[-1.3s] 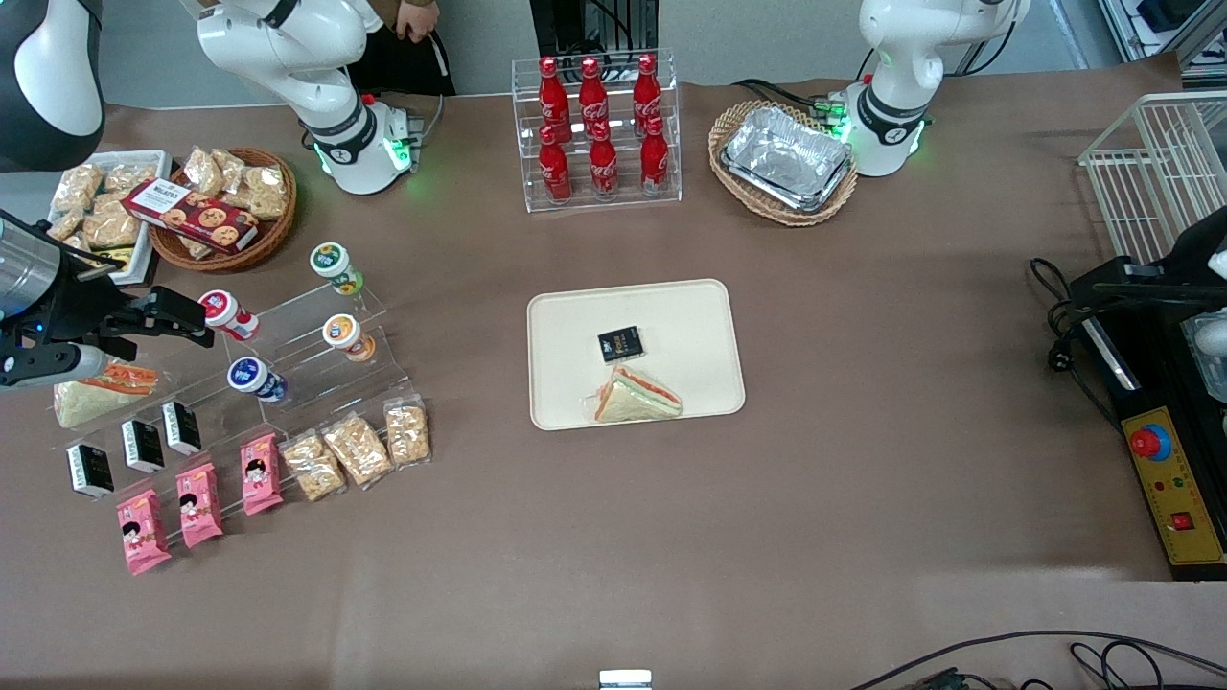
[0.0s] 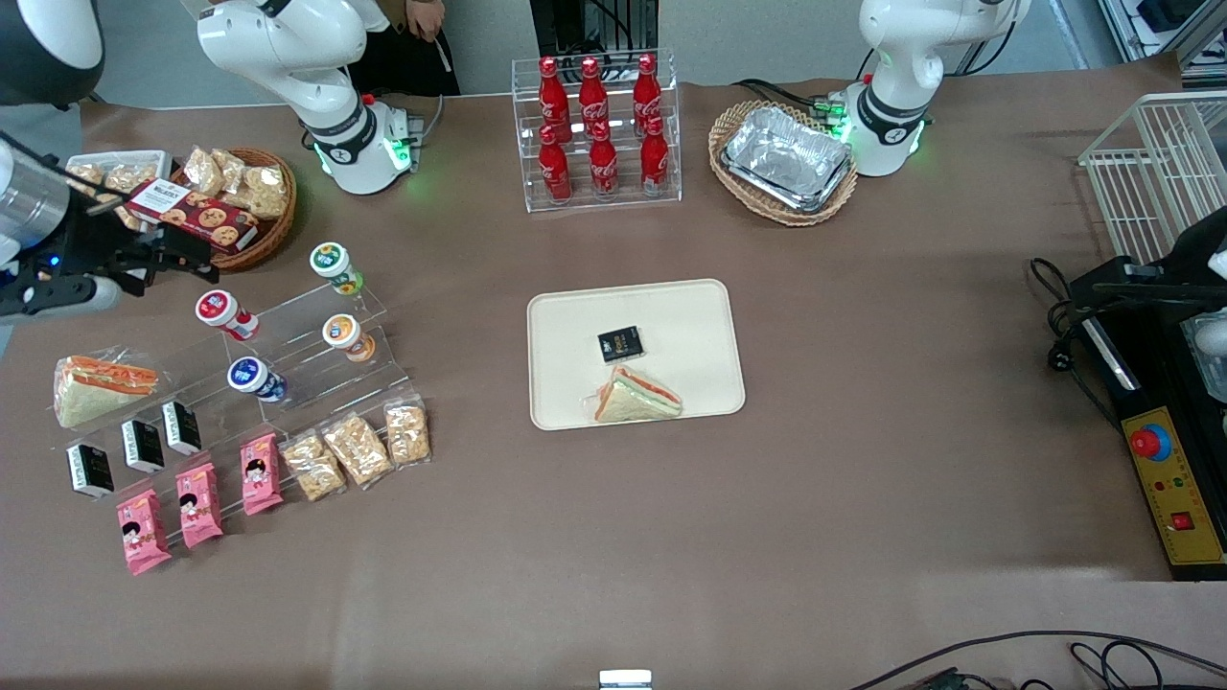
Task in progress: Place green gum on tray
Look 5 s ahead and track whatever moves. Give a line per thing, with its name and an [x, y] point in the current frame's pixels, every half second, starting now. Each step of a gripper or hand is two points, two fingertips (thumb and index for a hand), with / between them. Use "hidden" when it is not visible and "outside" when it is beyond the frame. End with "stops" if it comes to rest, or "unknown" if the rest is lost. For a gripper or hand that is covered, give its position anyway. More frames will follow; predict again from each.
gripper: [149, 289]/[217, 277] [207, 258]/[269, 250] [242, 259]/[301, 253] [265, 263]/[320, 258] [288, 264]/[341, 261] [296, 268]/[348, 265] [307, 269]/[355, 267] [317, 271]/[349, 270] [309, 266]/[341, 265] [278, 251]/[313, 248] [265, 263]/[305, 260]

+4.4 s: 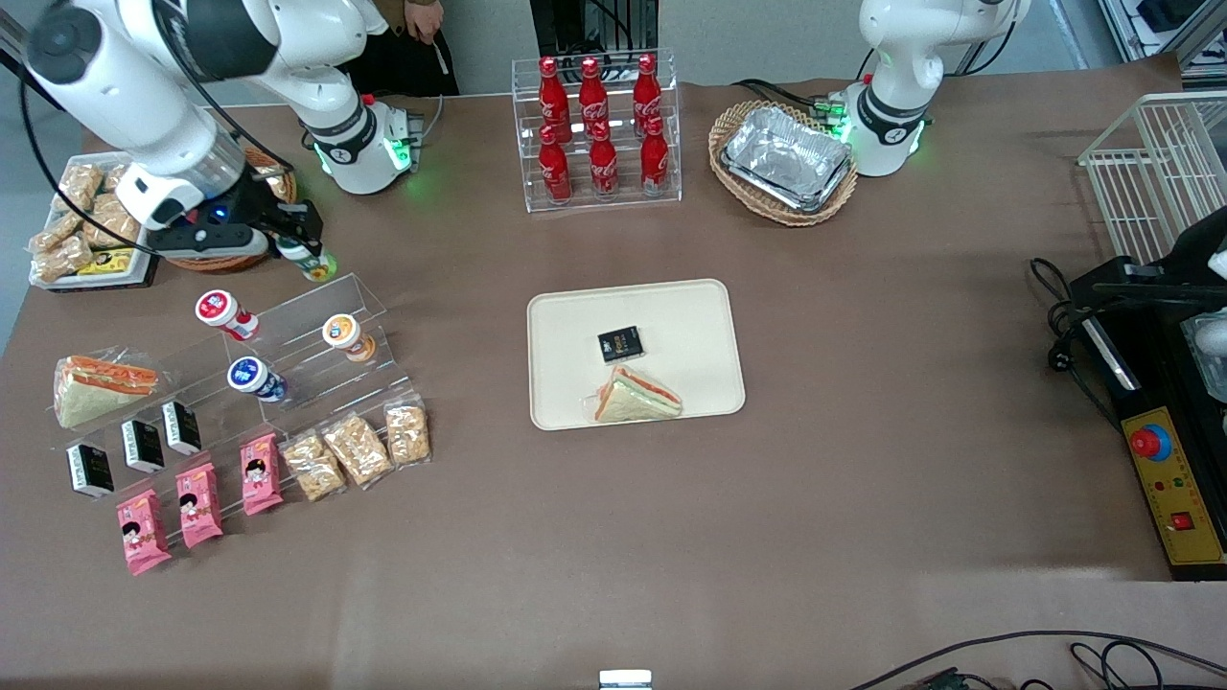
green gum bottle: [309, 257] [333, 267] [392, 278] [488, 300] [548, 330] [567, 338] stops
bystander's hand: [408, 31]/[420, 42] [408, 31]/[420, 42] [411, 31]/[423, 42] outside outside [410, 23]/[426, 34] [410, 23]/[426, 34] [420, 25]/[434, 36] [436, 30]/[450, 42] stops
gripper: [285, 255]/[319, 253] [256, 257]/[296, 254] [364, 262]/[403, 265] [476, 287]/[511, 295] [538, 324]/[567, 333] [555, 335]/[582, 344] [557, 330]/[585, 338] [549, 326]/[590, 338] [546, 326]/[590, 339] [505, 317]/[556, 330] [397, 298]/[464, 301]

